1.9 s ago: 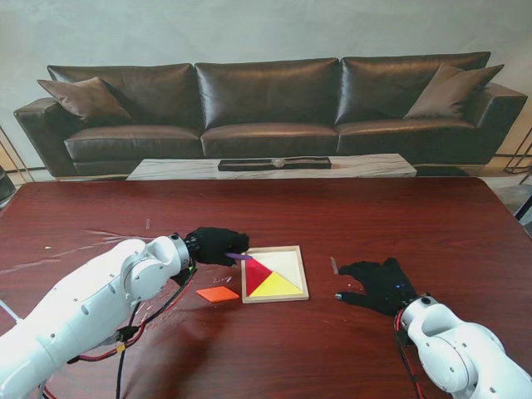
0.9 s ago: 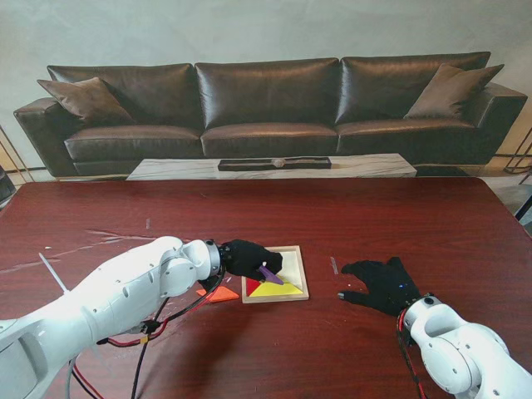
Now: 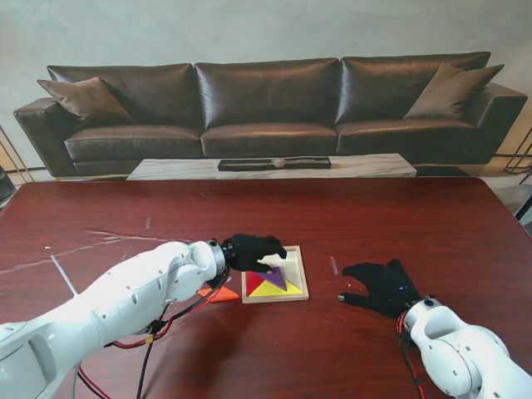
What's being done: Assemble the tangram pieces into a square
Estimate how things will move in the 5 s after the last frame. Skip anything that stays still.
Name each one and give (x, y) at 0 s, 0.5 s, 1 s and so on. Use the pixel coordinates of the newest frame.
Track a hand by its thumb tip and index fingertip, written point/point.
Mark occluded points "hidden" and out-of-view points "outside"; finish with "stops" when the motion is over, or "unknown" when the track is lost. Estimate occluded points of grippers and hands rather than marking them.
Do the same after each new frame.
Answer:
purple triangle piece: (274, 277) (274, 277) (274, 277) (276, 275) (281, 270) (283, 266) (286, 262) (287, 260) stops
left robot hand: (271, 270)/(285, 257) (259, 278)/(270, 274) (259, 286)/(269, 284) (263, 283)/(272, 282) (269, 277)/(278, 275) (270, 273)/(280, 271) (273, 270)/(283, 267) (274, 268)/(284, 265) (273, 267)/(283, 264) (272, 268)/(282, 265) (278, 266)/(288, 263)

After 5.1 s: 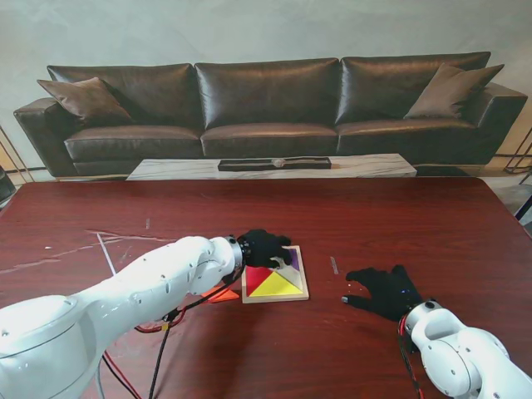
left robot hand: (279, 265)/(289, 263) (266, 256)/(276, 251) (232, 254)/(241, 244) (200, 267)/(206, 252) (207, 284)/(211, 264) (219, 298)/(221, 274) (231, 304)/(230, 279) (232, 305)/(229, 282) (229, 306)/(227, 283) (226, 306)/(224, 284) (221, 304)/(224, 281)
right robot hand: (343, 299)/(347, 277) (339, 297)/(342, 275) (336, 291)/(336, 270) (334, 282)/(329, 263) (337, 283)/(329, 262) (341, 285)/(332, 262) (345, 287)/(335, 264) stops

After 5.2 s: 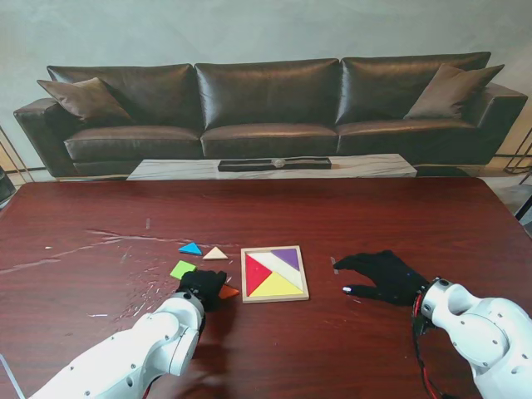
orange parallelogram piece: (219, 292) (220, 289) (220, 290) (218, 283) (233, 266) (258, 260) (262, 260) (266, 259) stops
left robot hand: (219, 303)/(224, 278) (223, 298)/(226, 270) (226, 297)/(229, 274) (222, 291)/(226, 267) (235, 274)/(241, 251) (259, 268)/(264, 247) (264, 267)/(268, 249) (269, 266)/(271, 250) (272, 264)/(272, 249) (272, 262)/(270, 249) (269, 259)/(265, 248)
right robot hand: (343, 289)/(333, 266) (345, 288)/(335, 265) (344, 289)/(335, 265) (344, 289)/(335, 267) (345, 290)/(336, 268) (345, 290)/(336, 269) (347, 292)/(338, 270) (349, 294)/(340, 271) stops

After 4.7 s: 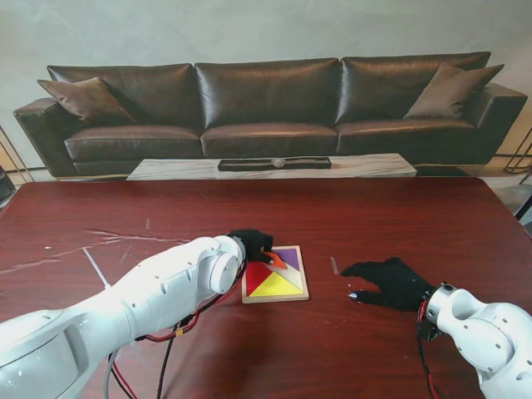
left robot hand: (272, 261)/(269, 249) (267, 258)/(263, 247) (268, 257)/(266, 238) (272, 259)/(272, 236) (277, 261)/(277, 235) (278, 265)/(280, 239) (275, 263)/(277, 240) (271, 259)/(274, 236) (267, 242)/(269, 217) (242, 242)/(246, 216) (213, 247)/(221, 224)

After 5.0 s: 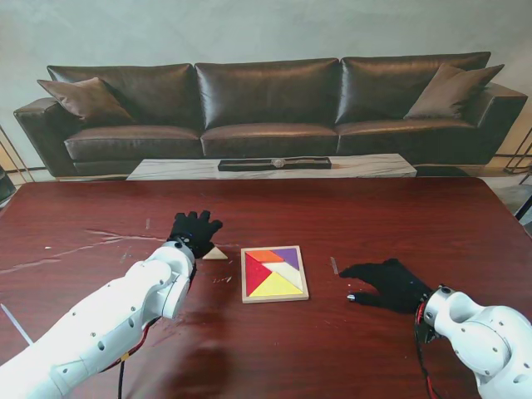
left robot hand: (213, 247)/(221, 224) (200, 249)/(211, 229) (194, 254)/(204, 235) (191, 257)/(201, 239) stops

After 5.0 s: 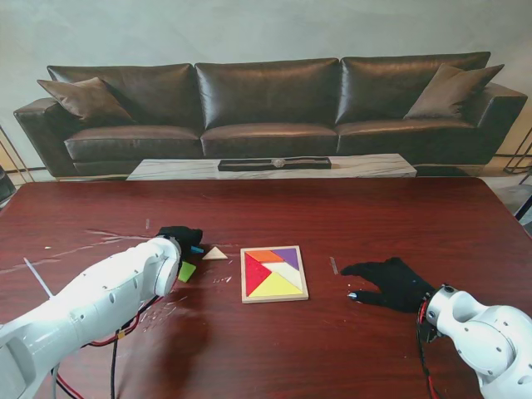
blue triangle piece: (193, 249) (191, 249) (186, 254) (189, 251) (215, 251) (246, 258) (252, 265) (258, 269) (262, 270) (264, 270) (267, 271)
left robot hand: (194, 255)/(199, 239) (192, 255)/(198, 239) (184, 259)/(193, 242) (186, 256)/(198, 236) (212, 255)/(227, 235) (242, 261)/(261, 244) (248, 267)/(269, 253) (254, 268)/(276, 255) (258, 268)/(281, 255) (262, 267)/(278, 261) (265, 268)/(275, 267)

